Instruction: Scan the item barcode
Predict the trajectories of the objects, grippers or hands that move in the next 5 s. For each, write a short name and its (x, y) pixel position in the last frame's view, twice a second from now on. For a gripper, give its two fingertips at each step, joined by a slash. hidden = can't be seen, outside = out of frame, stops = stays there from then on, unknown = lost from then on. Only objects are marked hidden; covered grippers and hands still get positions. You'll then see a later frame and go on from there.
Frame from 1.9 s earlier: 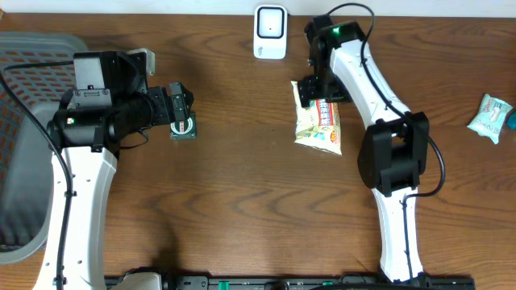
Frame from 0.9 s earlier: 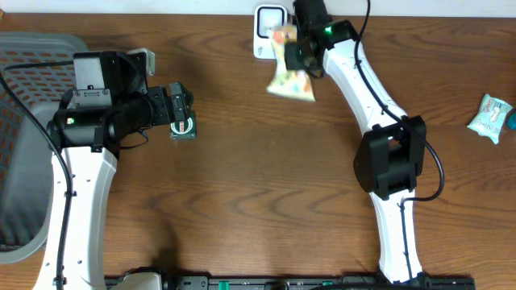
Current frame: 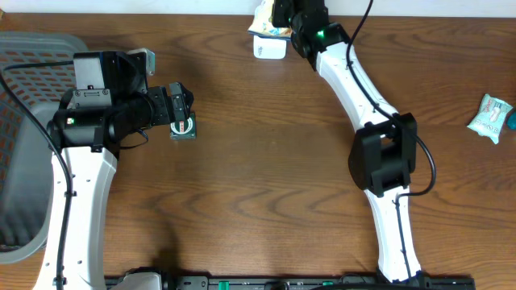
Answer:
yellow snack bag: (272, 16) (277, 23) (368, 50) (459, 77) (483, 81) (489, 80) stops
robot's right gripper: (284, 1)/(284, 1) (293, 13)/(293, 13) (400, 27)/(400, 27) (483, 52)/(509, 76) (446, 48)/(469, 74) (336, 64)/(363, 79) (258, 74)/(286, 79) (206, 87)/(232, 91) (193, 102)/(220, 107) (184, 118)/(206, 122) (180, 120)/(204, 124)

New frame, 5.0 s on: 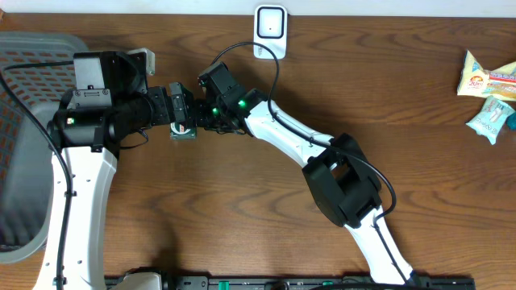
small dark green box with white circle: (183, 126) (183, 126) (183, 126) (181, 126) (188, 125) (232, 115) (241, 115) (244, 114) hidden hidden hidden
robot's right gripper: (180, 120)/(204, 124) (180, 123)/(201, 126) (177, 124)/(195, 126) (183, 127)/(193, 128) (195, 125)/(195, 125) (260, 109)/(260, 109) (248, 94)/(278, 93) (223, 118)/(257, 111) (230, 117)/(261, 109) (235, 123)/(258, 116) (241, 124)/(259, 119)

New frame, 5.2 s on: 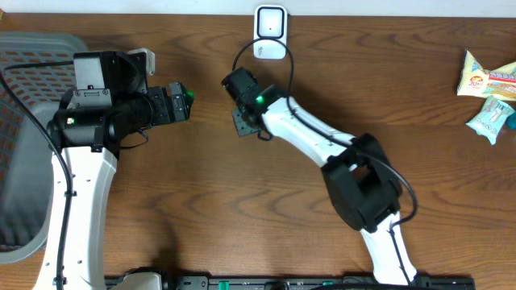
small dark green box with white circle: hidden (274, 114) (278, 115) (281, 116) (284, 116) (284, 116) hidden hidden hidden hidden (343, 107)
robot's right gripper: (243, 123)/(261, 118) (265, 121)/(282, 122) (267, 131)/(278, 137) (299, 110)/(307, 124) (301, 109)/(310, 122) (286, 97)/(314, 95) (271, 120)/(297, 98) (276, 124)/(295, 108) (288, 118)/(304, 106) (308, 114)/(324, 103) (332, 116)/(351, 105)

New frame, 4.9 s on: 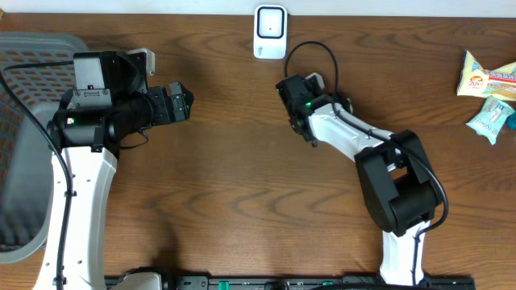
small dark green box with white circle: (342, 106) (345, 109) (344, 111) (344, 111) (344, 111) (334, 112) (313, 111) (302, 118) (298, 123) (303, 133) (299, 135)
robot's right gripper: (330, 114)/(348, 104) (329, 120)/(352, 108) (317, 113)/(345, 100) (329, 111)/(362, 109) (330, 114)/(354, 113) (325, 111)/(341, 111) (303, 109)/(316, 110) (295, 115)/(305, 119) (291, 119)/(298, 126) (312, 124)/(318, 137) (327, 119)/(332, 133)

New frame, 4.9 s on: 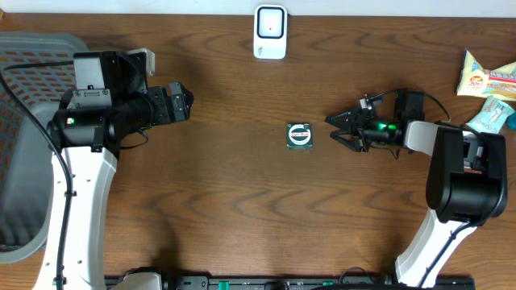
robot's right gripper: (327, 119)/(331, 134) (318, 111)/(325, 125) (298, 127)/(305, 131) (299, 129)/(309, 135) (297, 136)/(304, 139) (302, 135)/(302, 135) (313, 125)/(313, 125) (275, 133)/(301, 131) (271, 138)/(300, 129) (270, 144)/(297, 131) (276, 141)/(299, 128)

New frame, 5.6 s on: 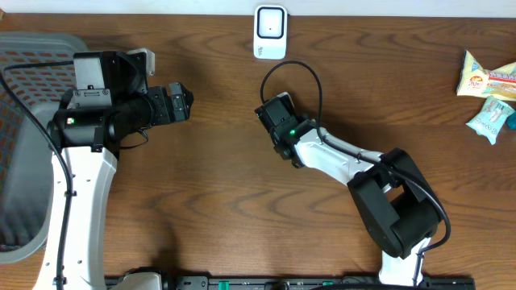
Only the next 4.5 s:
robot's left gripper: (153, 103)/(191, 97) (153, 103)/(192, 97) (153, 103)/(191, 97) (175, 110)/(209, 98) (252, 125)/(286, 118) (297, 116)/(331, 131) (302, 117)/(321, 148) (312, 121)/(326, 153) (309, 123)/(325, 152) (306, 115)/(323, 142)
robot's right gripper: (297, 129)/(297, 129) (302, 124)/(303, 124) (294, 103)/(332, 96) (371, 88)/(408, 99) (385, 89)/(420, 104) (378, 96)/(413, 111) (372, 101)/(406, 114) stops

